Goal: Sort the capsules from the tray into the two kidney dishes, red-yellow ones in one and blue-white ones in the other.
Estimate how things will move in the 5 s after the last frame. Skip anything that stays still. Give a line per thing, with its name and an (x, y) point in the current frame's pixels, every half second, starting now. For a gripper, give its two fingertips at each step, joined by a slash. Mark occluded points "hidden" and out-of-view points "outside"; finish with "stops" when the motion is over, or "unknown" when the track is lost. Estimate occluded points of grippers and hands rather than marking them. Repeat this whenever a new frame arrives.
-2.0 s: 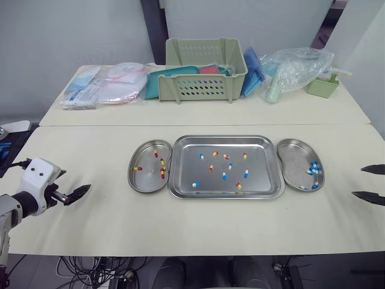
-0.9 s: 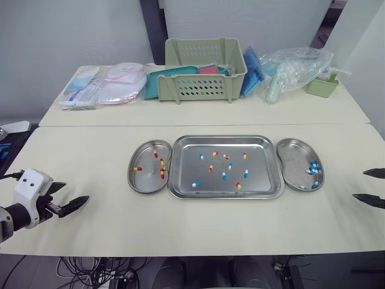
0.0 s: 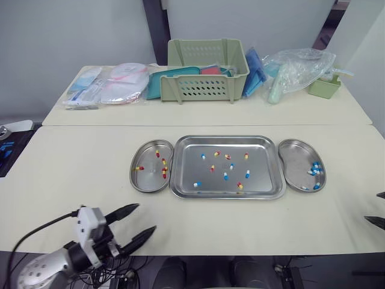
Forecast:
blue-white capsule: (197, 184) (197, 184) (197, 184) (197, 184) (197, 184) (201, 181) (232, 174) (295, 173) (302, 183) stops
left gripper: (140, 204)/(156, 226) (157, 196)/(174, 220) (160, 198)/(177, 225) (165, 196)/(181, 223) (165, 195)/(181, 221) (166, 193)/(182, 219) (174, 194)/(187, 224) (186, 195)/(195, 230) (189, 190)/(199, 225) (148, 178)/(166, 200) (92, 196)/(116, 210)
right gripper: (376, 195)/(364, 217) (337, 202)/(331, 231) (259, 183)/(259, 209) (209, 169)/(210, 191) (198, 171)/(199, 192) (201, 177)/(201, 183) (232, 172)/(232, 176) (294, 172)/(294, 175) (317, 168)/(308, 173) (335, 173)/(320, 189) (355, 185)/(338, 203)

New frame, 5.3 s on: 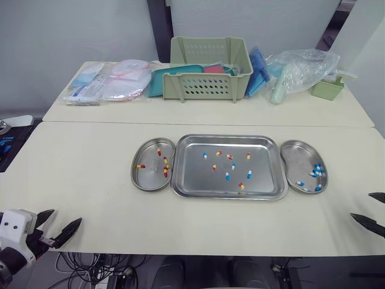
blue-white capsule: (203, 156) (203, 156) (203, 156) (203, 156) (202, 156) (201, 157) (212, 156) (232, 155) (297, 169) (302, 170) (304, 170)
left gripper: (55, 210)/(82, 218) (113, 198)/(136, 213) (162, 188)/(180, 208) (169, 184)/(187, 205) (170, 182)/(189, 203) (171, 180)/(191, 200) (177, 182)/(195, 206) (186, 186)/(200, 216) (193, 183)/(204, 217) (168, 175)/(183, 202) (135, 176)/(155, 197)
right gripper: (368, 194)/(350, 213) (367, 204)/(350, 224) (351, 207)/(336, 230) (283, 186)/(275, 216) (249, 173)/(244, 192) (216, 159)/(212, 168) (214, 154)/(212, 158) (234, 154)/(233, 158) (297, 168)/(295, 171) (317, 163)/(303, 174) (333, 165)/(313, 183)

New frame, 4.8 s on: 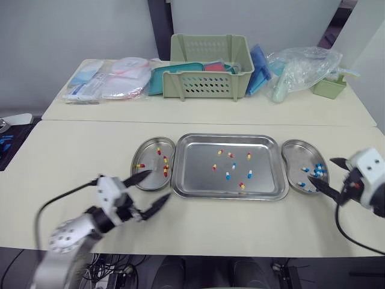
left gripper: (152, 170)/(171, 193) (108, 185)/(131, 202) (65, 199)/(92, 210) (89, 190)/(114, 204) (131, 174)/(152, 193) (181, 160)/(201, 176) (204, 161)/(220, 170) (203, 159)/(215, 165) (196, 154)/(203, 158) (185, 150)/(190, 153) (165, 148)/(175, 153)
right gripper: (330, 160)/(307, 176) (339, 174)/(322, 194) (349, 188)/(337, 212) (326, 191)/(315, 217) (295, 191)/(284, 218) (280, 192)/(269, 220) (279, 193)/(267, 220) (278, 192)/(265, 218) (275, 189)/(263, 217) (271, 187)/(260, 216) (260, 186)/(251, 217)

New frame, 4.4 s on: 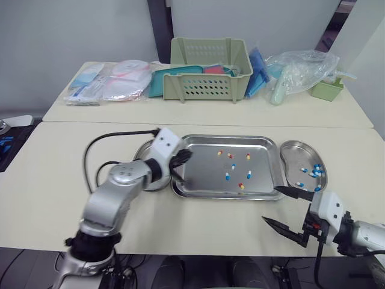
left gripper: (189, 151)/(192, 153) (169, 149)/(178, 153) (148, 147)/(164, 154) (113, 152)/(135, 159) (52, 185)/(80, 188) (46, 206)/(77, 210) (51, 204)/(82, 209) (58, 202)/(87, 208) (73, 199)/(102, 207) (139, 158)/(161, 174) (189, 145)/(206, 157)
right gripper: (273, 187)/(262, 216) (262, 186)/(253, 217) (252, 186)/(244, 217) (256, 182)/(249, 213) (320, 180)/(305, 203) (360, 191)/(342, 210) (361, 197)/(344, 217) (337, 201)/(320, 224) (290, 188)/(273, 212) (285, 190)/(269, 213) (284, 193)/(267, 215)

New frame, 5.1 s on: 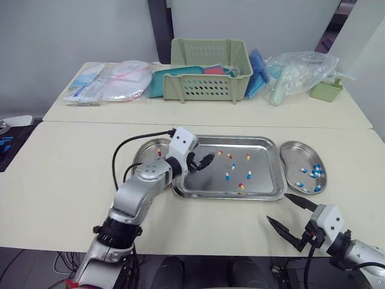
red-yellow capsule: (220, 153) hidden hidden hidden hidden hidden hidden hidden (159, 171) stops
left gripper: (199, 144)/(215, 155) (207, 147)/(218, 154) (216, 149)/(222, 153) (207, 146)/(210, 147) (172, 132)/(174, 134) (156, 154)/(159, 156) (121, 169)/(132, 174) (86, 185)/(106, 192) (57, 201)/(83, 211) (73, 207)/(96, 222) (124, 194)/(140, 219)
right gripper: (283, 193)/(266, 216) (283, 194)/(266, 216) (283, 195)/(265, 216) (280, 193)/(263, 216) (272, 189)/(259, 216) (250, 178)/(242, 209) (285, 177)/(275, 205) (319, 176)/(307, 201) (353, 178)/(338, 200) (373, 190)/(357, 209) (381, 202)/(364, 222)

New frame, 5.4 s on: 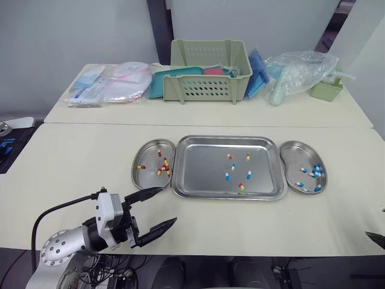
blue-white capsule: (227, 176) (227, 176) (227, 176) hidden (225, 176) (223, 176) (273, 178) (311, 180) (307, 182) (303, 184) (304, 185)
left gripper: (164, 188)/(177, 218) (169, 189)/(182, 220) (172, 190)/(185, 223) (174, 190)/(186, 223) (173, 188)/(186, 220) (173, 186)/(186, 217) (181, 186)/(192, 220) (181, 184)/(191, 218) (147, 176)/(163, 203) (114, 169)/(135, 187) (69, 198)/(96, 208)
right gripper: (382, 210)/(365, 232) (276, 183)/(261, 208) (238, 169)/(229, 179) (229, 172)/(220, 181) (228, 174)/(224, 179) (227, 175)/(224, 179) (275, 177)/(272, 181) (315, 179)/(311, 183) (326, 179)/(316, 191) (336, 179)/(320, 198) (353, 186)/(336, 206)

